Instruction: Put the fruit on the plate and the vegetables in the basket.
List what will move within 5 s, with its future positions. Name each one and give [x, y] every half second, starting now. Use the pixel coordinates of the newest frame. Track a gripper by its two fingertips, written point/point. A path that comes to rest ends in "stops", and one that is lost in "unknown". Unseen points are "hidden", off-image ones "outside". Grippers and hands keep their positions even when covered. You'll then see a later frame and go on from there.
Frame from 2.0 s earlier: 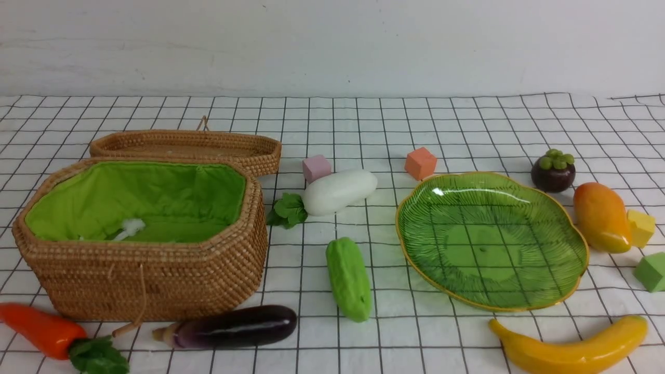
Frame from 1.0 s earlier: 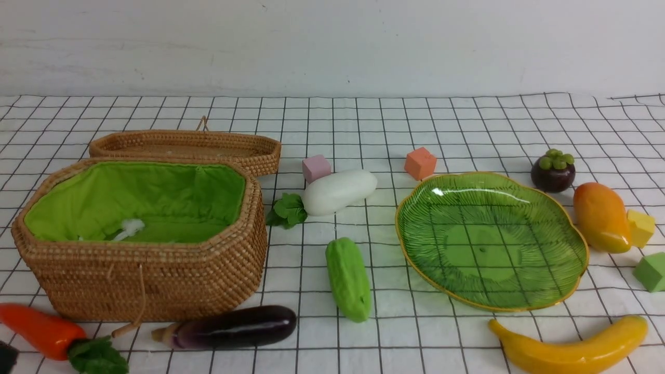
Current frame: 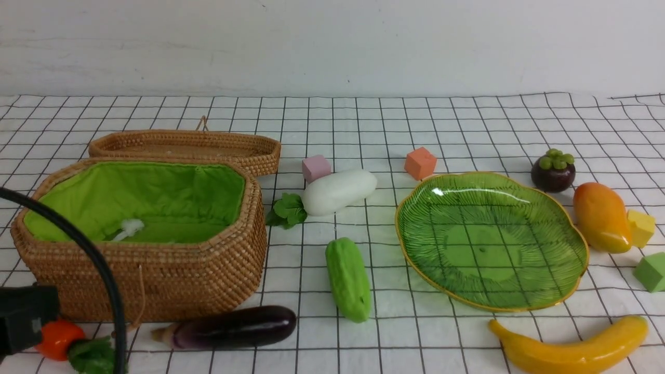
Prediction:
orange carrot with green leaves: [56, 338] [56, 338] [56, 338] [56, 340] [56, 341] [56, 343] [56, 343] [54, 350] [51, 358] [64, 361] [79, 298]
robot's left gripper: [47, 304]/[47, 304] [106, 323]/[106, 323] outside outside [14, 340]/[20, 373] [40, 333]/outside [37, 312]/[36, 357] [53, 326]/[44, 371] [39, 347]/outside [43, 350]/outside [62, 344]/outside

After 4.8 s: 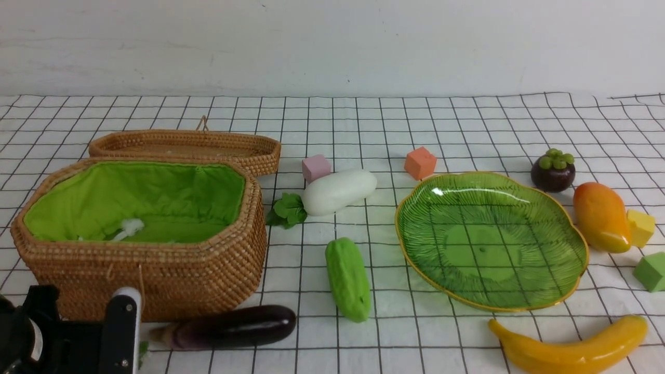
orange carrot with green leaves: [75, 362] [86, 203] [130, 198] hidden hidden hidden hidden hidden hidden [179, 243] [179, 243]
purple eggplant: [230, 328] [230, 328] [230, 328] [230, 328] [230, 328] [230, 329] [230, 331] [226, 343] hidden [125, 183] hidden
robot's left gripper: [59, 366]/outside [44, 178]/[68, 222] [132, 167]/[145, 202] [125, 171]/[167, 213] [279, 371]/outside [289, 301]/[301, 356] [273, 305]/[283, 354] [268, 324]/[277, 357] [258, 254]/[268, 296] [171, 156]/[184, 191] [148, 155]/[172, 211]

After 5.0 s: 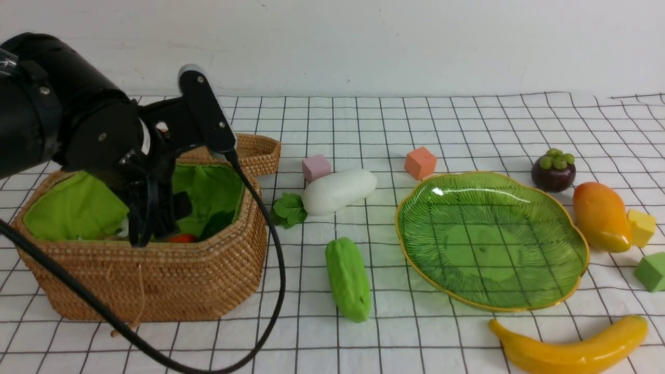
green cucumber: [348, 278] [348, 278] [348, 279] [352, 260] [332, 228] [265, 226] [199, 224] [159, 223] hidden hidden hidden
white radish with green leaves: [328, 195] [328, 195] [328, 195] hidden [328, 195] [328, 195] [328, 195] [328, 195] [328, 195] [329, 199] [329, 218]
robot's left gripper: [148, 155]/[172, 211] [325, 273]/[332, 277] [340, 262]/[389, 274] [328, 279]/[362, 290] [328, 146]/[368, 175] [128, 172]/[148, 203] [119, 167]/[152, 208] [299, 151]/[304, 155] [337, 150]/[365, 185] [342, 173]/[361, 200] [339, 197]/[360, 227]

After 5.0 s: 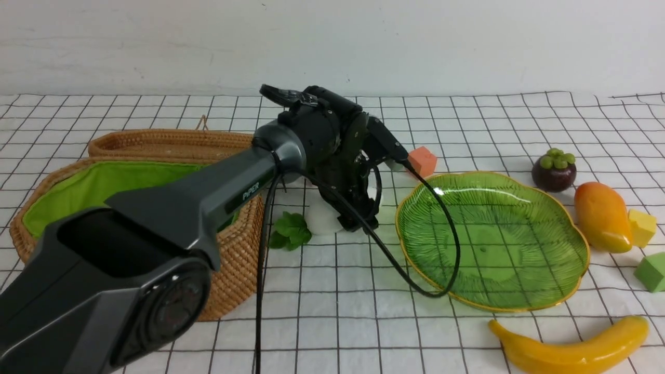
white radish with green leaves: [329, 218] [328, 219] [233, 206] [104, 187] [158, 221] stops
yellow banana: [570, 351] [570, 351] [570, 351] [570, 351] [570, 351] [570, 351] [570, 351] [570, 351] [570, 351] [565, 344] [523, 289]
robot's left gripper: [339, 196]/[359, 225] [343, 203]/[364, 229] [305, 101]/[333, 133] [114, 165]/[124, 208] [145, 150]/[168, 197] [185, 170]/[186, 170] outside outside outside outside outside
robot's right gripper: outside outside outside outside outside outside [602, 347]/[617, 324] outside/[623, 347] outside/[573, 329] outside/[559, 348] outside

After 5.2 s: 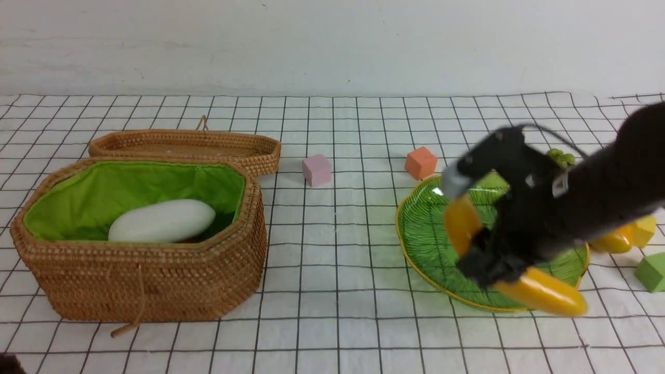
yellow banana: [503, 263] [492, 257] [481, 251] [479, 249] [479, 249] [479, 249] [477, 255] stops
orange mango: [602, 217] [602, 217] [602, 217] [603, 218] [605, 218] [562, 197] [535, 228] [530, 238] [530, 239] [527, 232] [527, 231]
dark purple mangosteen: [553, 171] [553, 171] [553, 171] [553, 171] [553, 171] hidden [553, 171] [554, 171] [556, 171] [562, 158] [521, 175]
robot's left gripper: outside [15, 361]/[15, 361] [34, 350]/[34, 350] [101, 337]/[101, 337] [101, 336]/[101, 337] [97, 329]/[97, 330] [95, 343]/[96, 345] [94, 344]/[96, 347] [93, 341]/[94, 344] [90, 336]/[93, 341] [90, 335]/[93, 341]
robot's right gripper: [470, 292]/[485, 270] [443, 222]/[467, 219] [548, 188]/[596, 189] [581, 185]/[628, 194] [574, 209]/[613, 214] [541, 162]/[579, 164] [480, 199]/[521, 193] [551, 141]/[593, 145] [535, 162]/[573, 168] [538, 166]/[575, 170] [487, 157]/[524, 162]

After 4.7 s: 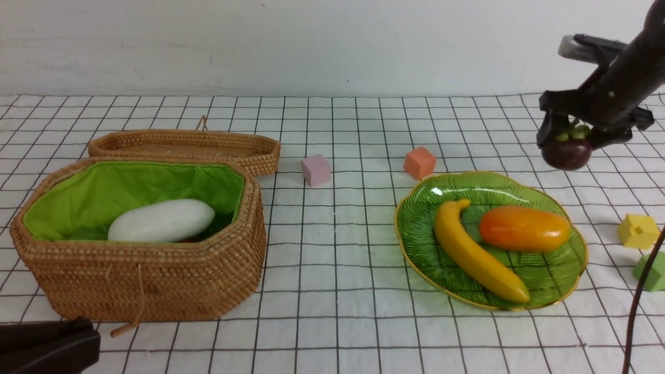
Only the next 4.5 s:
orange mango: [525, 229] [528, 233] [540, 241] [540, 243] [536, 241] stops
dark purple mangosteen: [566, 149] [490, 192] [486, 211] [485, 213] stops
robot's left gripper: [90, 335]/[92, 340] [90, 335]/[93, 341] [88, 333]/[91, 339] outside outside outside outside outside outside outside
robot's right gripper: [539, 141]/[577, 147] [464, 187]/[500, 189] [494, 150]/[539, 150] [652, 224]/[659, 224] outside outside outside stops

